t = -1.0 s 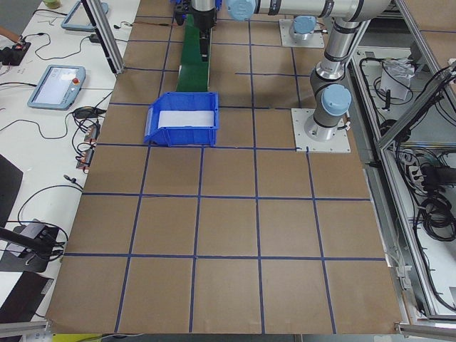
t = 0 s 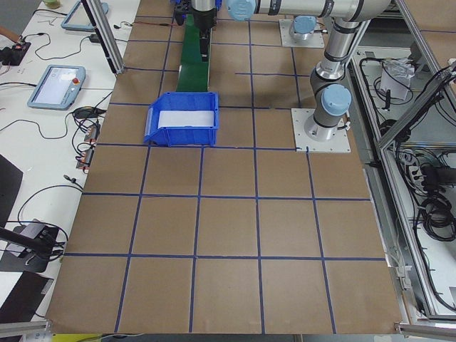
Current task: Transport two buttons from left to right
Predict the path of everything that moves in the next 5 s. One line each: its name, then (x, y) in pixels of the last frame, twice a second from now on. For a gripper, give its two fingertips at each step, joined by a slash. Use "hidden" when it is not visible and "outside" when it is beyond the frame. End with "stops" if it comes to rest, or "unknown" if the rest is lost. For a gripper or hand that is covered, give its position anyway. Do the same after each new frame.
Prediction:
robot's right gripper: (203, 12)/(188, 11) (203, 12)/(188, 10) (203, 12)/(189, 11) (204, 13)/(190, 11) (204, 13)/(190, 11) (203, 13)/(190, 12) (197, 9)/(191, 8) outside outside outside outside

